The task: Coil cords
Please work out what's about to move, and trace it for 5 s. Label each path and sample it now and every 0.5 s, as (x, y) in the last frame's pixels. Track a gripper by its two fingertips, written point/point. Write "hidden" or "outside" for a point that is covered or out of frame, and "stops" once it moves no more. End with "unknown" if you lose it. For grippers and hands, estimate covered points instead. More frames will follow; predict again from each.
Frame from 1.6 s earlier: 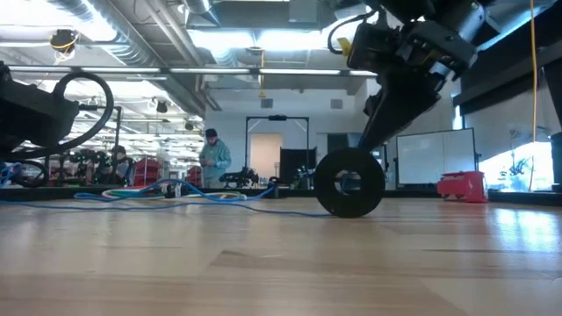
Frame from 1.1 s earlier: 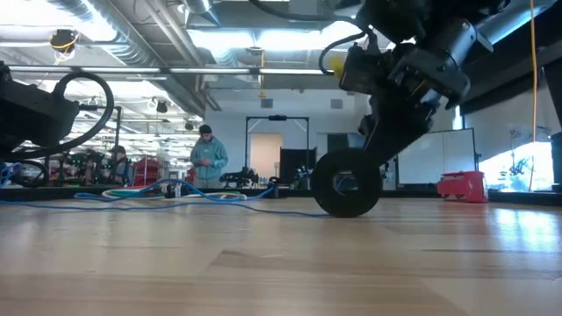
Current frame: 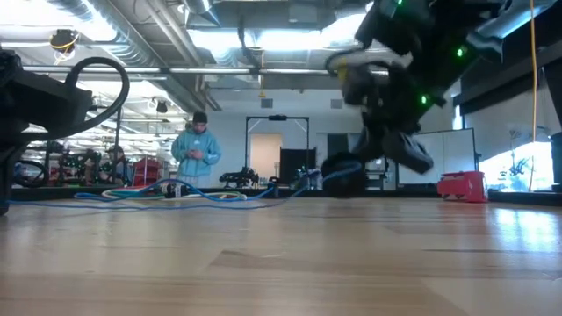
black spool: (344, 175) (352, 181) (359, 188) (362, 190) (362, 190) (362, 190) (362, 190) (362, 190) (363, 193) stops
blue cord: (180, 206) (181, 206) (182, 206) (177, 207) (158, 211) (143, 221) (228, 241) (250, 237) stops
robot's left gripper: outside outside outside (11, 158)/outside (110, 84)/(80, 79) (125, 39)/(107, 26) (192, 38)/(197, 52) (301, 102)/(313, 92) (311, 165)/(326, 162) (334, 202)/(350, 201) (327, 215)/(330, 216)
robot's right gripper: (351, 157)/(350, 156) (362, 183)/(356, 170) (383, 166)/(373, 154) (390, 167)/(380, 155) (396, 170)/(385, 159) (388, 169)/(378, 159) (386, 168)/(377, 158) (370, 150)/(367, 144) (364, 181)/(363, 176) (360, 183)/(360, 178) (359, 185)/(359, 180)

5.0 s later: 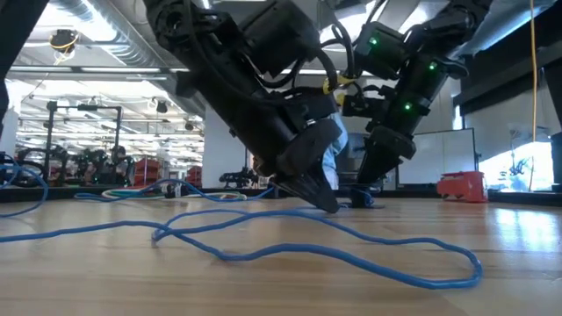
robot's left gripper: (327, 215)/(330, 216) (274, 207)/(274, 207) (103, 196)/(103, 196) (110, 196)/(109, 197) (268, 169)/(269, 170) (315, 186)/(316, 186) (310, 187)/(312, 187) (297, 196)/(307, 194) (301, 203)/(301, 203) stops
robot's right gripper: (359, 185)/(359, 180) (362, 187)/(362, 182) (363, 186)/(364, 180) (362, 167)/(361, 163) (369, 174)/(368, 169) (379, 183)/(377, 176) (377, 182)/(376, 175) (376, 182)/(375, 175) (371, 180)/(371, 173) (358, 172)/(359, 167) (366, 184)/(366, 178)

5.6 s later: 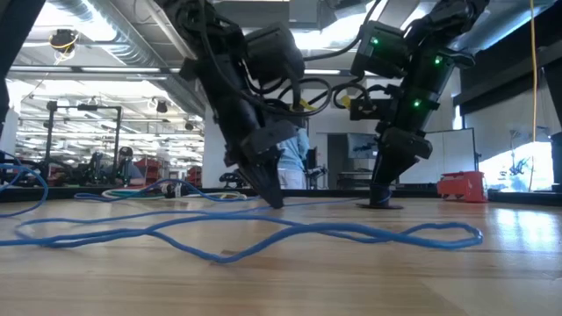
robot's left gripper: (269, 224)/(269, 224) (255, 223)/(255, 223) (259, 218)/(260, 219) (259, 134)/(258, 131) (225, 62)/(222, 55) (173, 62)/(168, 54) (152, 62)/(145, 54) (145, 69)/(137, 62) stops
robot's right gripper: (376, 188)/(375, 181) (381, 189)/(379, 182) (376, 172)/(374, 166) (374, 131)/(372, 128) (389, 75)/(388, 81) (412, 46)/(409, 59) (430, 48)/(425, 62) (440, 71)/(432, 82) stops

